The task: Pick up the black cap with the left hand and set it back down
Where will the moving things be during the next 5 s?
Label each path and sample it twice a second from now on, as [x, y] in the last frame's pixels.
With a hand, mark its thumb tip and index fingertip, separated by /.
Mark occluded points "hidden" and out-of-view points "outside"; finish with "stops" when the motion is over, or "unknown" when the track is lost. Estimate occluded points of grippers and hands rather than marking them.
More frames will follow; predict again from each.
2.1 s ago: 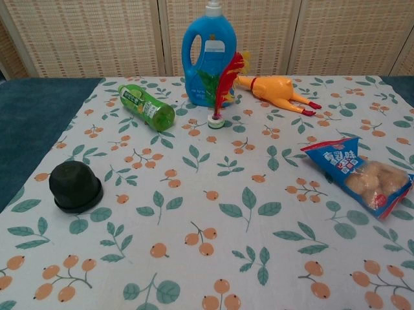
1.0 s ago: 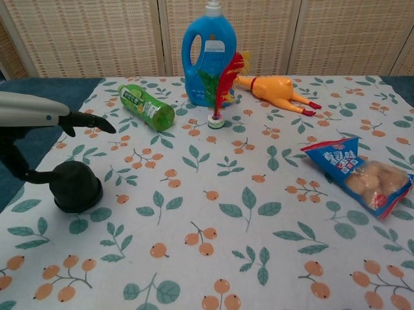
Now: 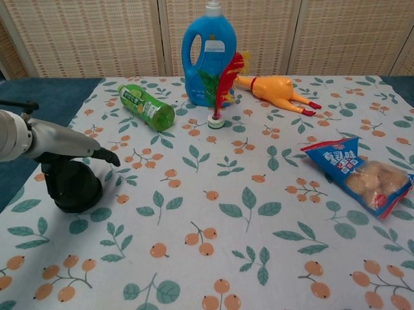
black dice cup cap: [75, 185] [73, 187] [68, 190] [67, 187] [60, 151] [52, 79] [68, 133] [81, 144] [68, 100] [73, 123] [86, 171]
black round dice tray: [78, 194] [76, 196] [71, 199] [71, 197] [69, 160] [68, 91] [77, 141] [92, 154] [81, 110] [83, 133] [93, 181]
left robot hand: [67, 201]/[120, 165] [63, 206]/[108, 176] [58, 208]/[97, 185] [58, 206]/[96, 184] [55, 172]/[94, 143] [52, 105]/[90, 69] [62, 154]/[101, 126] [76, 166]/[119, 135] [63, 122]/[104, 92] [69, 145]/[107, 116] [79, 192]/[119, 165]

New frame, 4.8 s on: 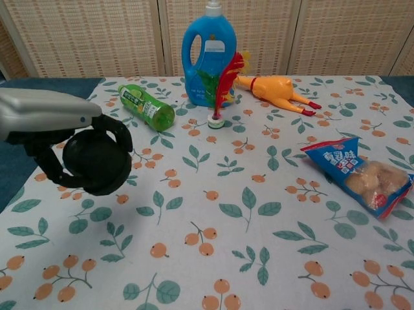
black dice cup cap: [95, 160] [72, 188] [72, 187] [72, 184] [77, 183] [80, 183] [80, 183] [80, 183] [76, 184] [76, 184] [73, 173]
black round dice tray: [104, 170] [76, 197] stops
left robot hand: [89, 182]/[131, 151] [64, 206]/[101, 185] [62, 206]/[111, 173] [63, 202]/[109, 168] [44, 180]/[91, 145] [40, 186]/[93, 140] [53, 196]/[106, 148] [65, 198]/[112, 155] [65, 197]/[110, 149] [65, 198]/[99, 174] [58, 187]/[95, 161]

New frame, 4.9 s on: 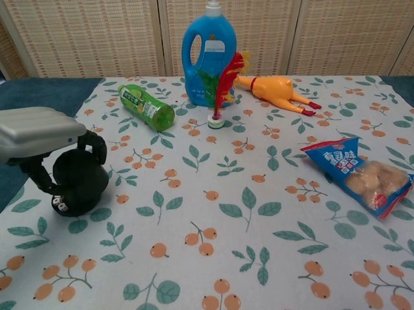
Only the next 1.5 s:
black dice cup cap: [81, 175] [41, 163] [24, 169] [24, 177]
left robot hand: [67, 190]/[103, 163] [26, 175]/[62, 151] [4, 176]/[53, 142] [0, 152]/[42, 108]

